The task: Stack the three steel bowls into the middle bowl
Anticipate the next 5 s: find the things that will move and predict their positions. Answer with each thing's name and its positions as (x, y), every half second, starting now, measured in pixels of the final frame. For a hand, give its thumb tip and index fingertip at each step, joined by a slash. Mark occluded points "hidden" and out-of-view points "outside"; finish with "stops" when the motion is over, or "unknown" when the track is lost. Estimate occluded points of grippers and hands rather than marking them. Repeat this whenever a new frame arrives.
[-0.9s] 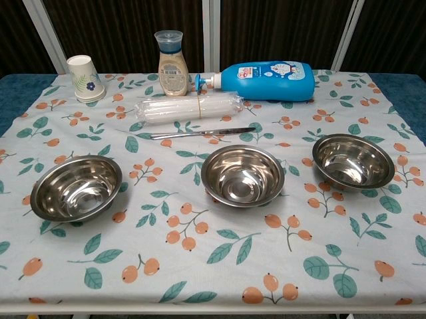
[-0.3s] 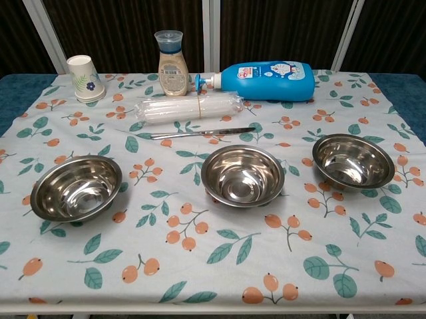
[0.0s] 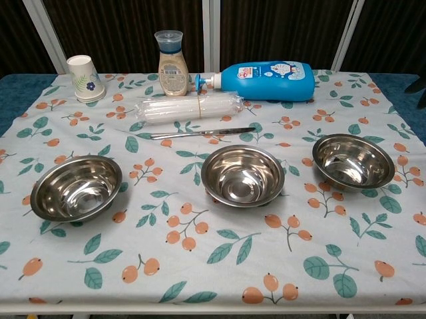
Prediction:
steel bowl: (352, 162) (352, 162) (352, 162) (349, 160) (352, 152) (310, 127) (253, 158) (238, 171) (240, 174) stops
right robot hand: (425, 156)/(419, 108) (390, 205)/(361, 156) (367, 199)/(349, 163) (352, 191)/(348, 178) (353, 186)/(362, 172) (312, 167)/(324, 149) (279, 179)/(277, 165) (274, 186)/(255, 164) (339, 120)/(312, 82) outside outside
left robot hand: outside outside outside outside outside outside outside outside outside (0, 196)/(31, 148) (20, 226)/(66, 180)

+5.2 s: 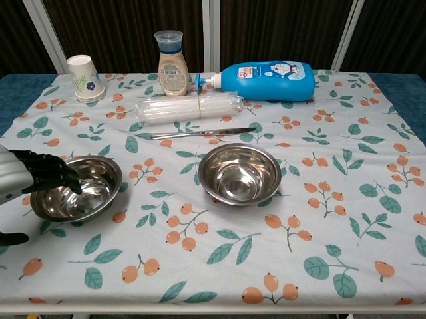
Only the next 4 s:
steel bowl: (77, 189) (77, 189) (77, 189) (76, 190) (87, 192) (98, 168) (195, 141) (232, 156) (239, 171)
left robot hand: (28, 238)/(80, 193) (44, 223)/(75, 199) (49, 221)/(63, 208) (63, 225)/(66, 215) (63, 225)/(69, 216) (73, 205)/(83, 196) (171, 175)/(181, 164) (199, 174)/(217, 163) (155, 153)/(180, 137)

